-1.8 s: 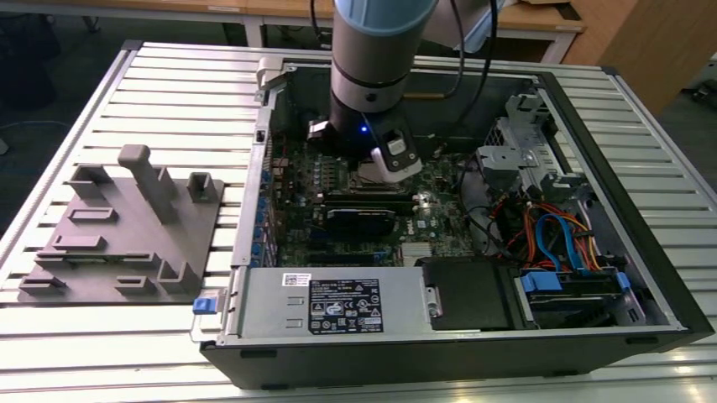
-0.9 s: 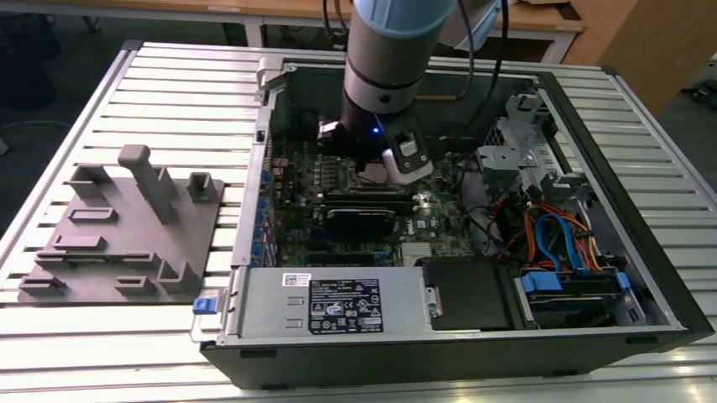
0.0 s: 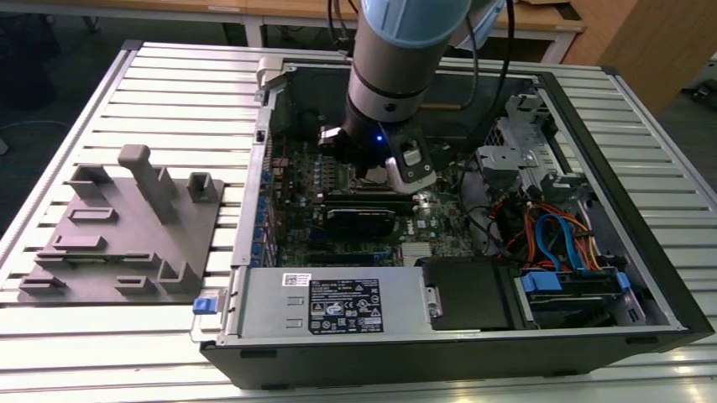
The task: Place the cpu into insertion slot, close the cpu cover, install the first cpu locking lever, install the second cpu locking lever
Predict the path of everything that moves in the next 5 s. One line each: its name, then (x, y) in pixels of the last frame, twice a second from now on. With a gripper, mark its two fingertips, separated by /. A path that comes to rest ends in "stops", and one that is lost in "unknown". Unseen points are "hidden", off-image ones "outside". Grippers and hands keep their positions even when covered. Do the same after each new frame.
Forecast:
gripper: (361, 180)/(360, 180) (361, 183)/(360, 183) (360, 186)/(360, 186) (359, 189)/(358, 189) (357, 191)/(357, 191) (356, 192)/(356, 192) (355, 193)/(355, 193) stops

